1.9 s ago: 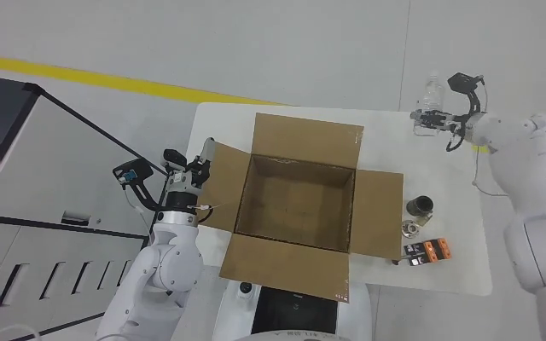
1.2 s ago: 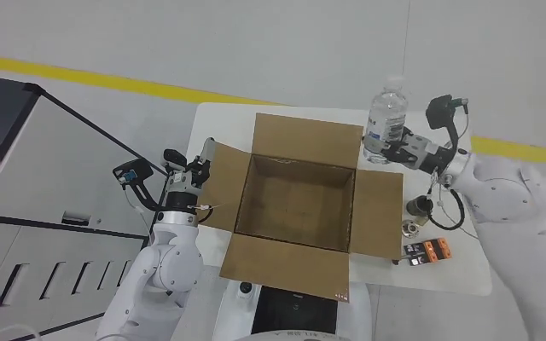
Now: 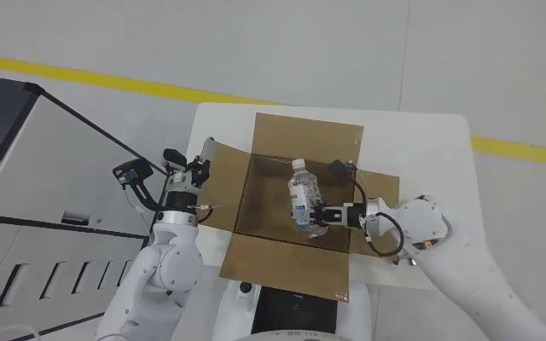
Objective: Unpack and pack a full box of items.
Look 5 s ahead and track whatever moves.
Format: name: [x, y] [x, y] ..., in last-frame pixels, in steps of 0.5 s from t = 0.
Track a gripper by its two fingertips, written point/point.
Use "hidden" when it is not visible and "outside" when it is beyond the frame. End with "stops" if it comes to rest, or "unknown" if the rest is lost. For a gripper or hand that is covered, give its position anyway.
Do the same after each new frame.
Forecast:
clear plastic water bottle: [306, 199] [304, 199] [282, 200] [281, 199] [276, 197] [269, 197] [263, 201] stops
robot's right gripper: [291, 214]/[299, 212] [291, 211]/[300, 210] [262, 209]/[280, 213] [261, 205]/[280, 211] [257, 201]/[278, 209] [248, 199]/[279, 209] [239, 205]/[272, 209] [309, 198]/[339, 196] [331, 199]/[358, 200] stops

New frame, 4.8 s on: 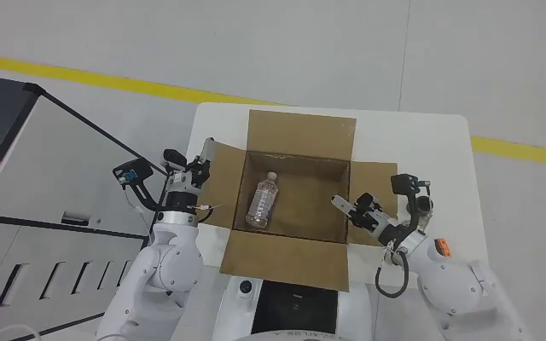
robot's left gripper: [173, 151]/[215, 139] [173, 151]/[215, 139] [173, 151]/[215, 139] [173, 151]/[215, 139] [173, 151]/[215, 139] [173, 151]/[215, 139] [173, 151]/[215, 139] [173, 151]/[215, 139] [172, 146]/[204, 135] [167, 151]/[209, 137] [167, 151]/[209, 137]
robot's right gripper: [331, 199]/[358, 200] [331, 199]/[358, 200] [331, 199]/[358, 200] [331, 199]/[358, 200] [331, 199]/[358, 200] [331, 199]/[358, 200] [331, 199]/[358, 200] [331, 199]/[358, 200] [336, 192]/[354, 192] [367, 169]/[393, 168] [467, 197]/[485, 199]

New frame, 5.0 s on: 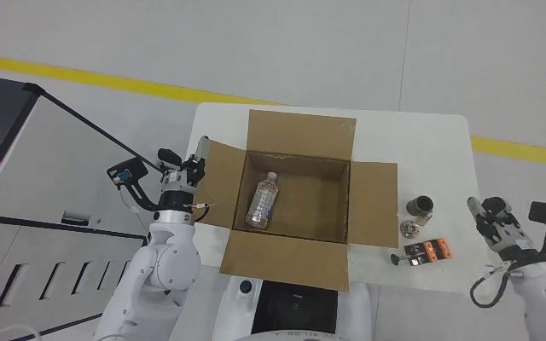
black and orange vise: [423, 252] [423, 252] [423, 252] [423, 252] [423, 252] [423, 252] [423, 252] [423, 252] [435, 247] [464, 234] [493, 221]
robot's right gripper: [467, 197]/[485, 199] [426, 228]/[443, 226] [416, 214]/[465, 209] [471, 259]/[528, 251] [456, 263]/[509, 257] [459, 258]/[473, 254] [445, 252]/[460, 248] [435, 251]/[448, 248] [438, 251]/[443, 250] [447, 247]/[451, 247] [517, 220]/[521, 219]

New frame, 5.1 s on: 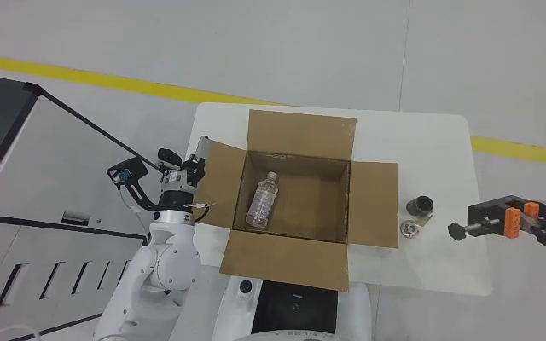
black and orange vise: [499, 218] [436, 226] [410, 228] [410, 218] [409, 191] [363, 193] [325, 211] [298, 199] [313, 196] [325, 199] [327, 197]
robot's right gripper: [511, 212]/[515, 211] [417, 218]/[420, 215] [419, 217]/[421, 214] [419, 217]/[421, 214] [421, 182]/[424, 179] [374, 181]/[377, 178] [333, 195]/[336, 191] [307, 190]/[309, 187] [320, 183]/[322, 180] [329, 187]/[332, 179] [308, 192]/[319, 165]

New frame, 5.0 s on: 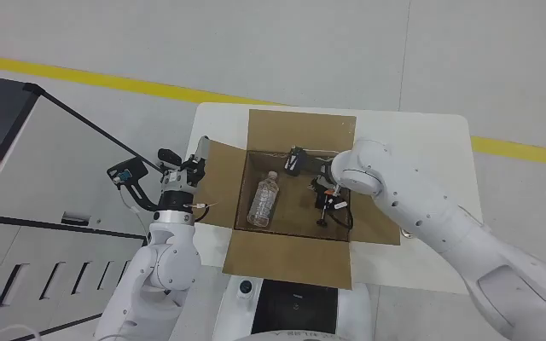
robot's right gripper: [308, 192]/[319, 165] [372, 157]/[396, 130] [431, 209]/[456, 205] [391, 217]/[428, 218] [389, 220]/[440, 221] [413, 229]/[443, 228] [409, 230]/[429, 230] [406, 228]/[426, 227] [401, 229]/[420, 228] [402, 230]/[420, 229] [406, 228]/[414, 227]

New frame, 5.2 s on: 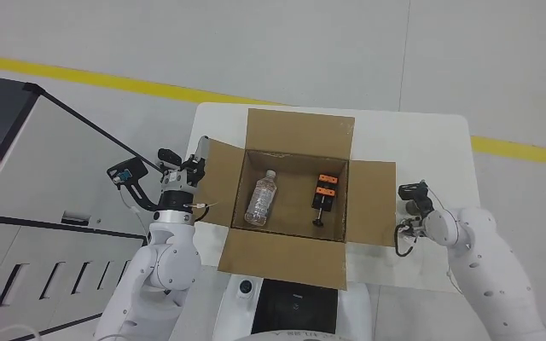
round metal flange: [409, 228] [445, 216] [437, 193] [365, 186] [322, 218] [321, 227] [322, 230] [322, 233] stops
robot's right gripper: [405, 228]/[413, 227] [426, 228]/[436, 227] [456, 188]/[467, 187] [340, 189]/[347, 182] [321, 226]/[327, 220] [315, 228]/[320, 221] [319, 230]/[325, 224] [313, 230]/[326, 216] [373, 173]/[393, 166] [530, 193]/outside [480, 194]/[542, 219]

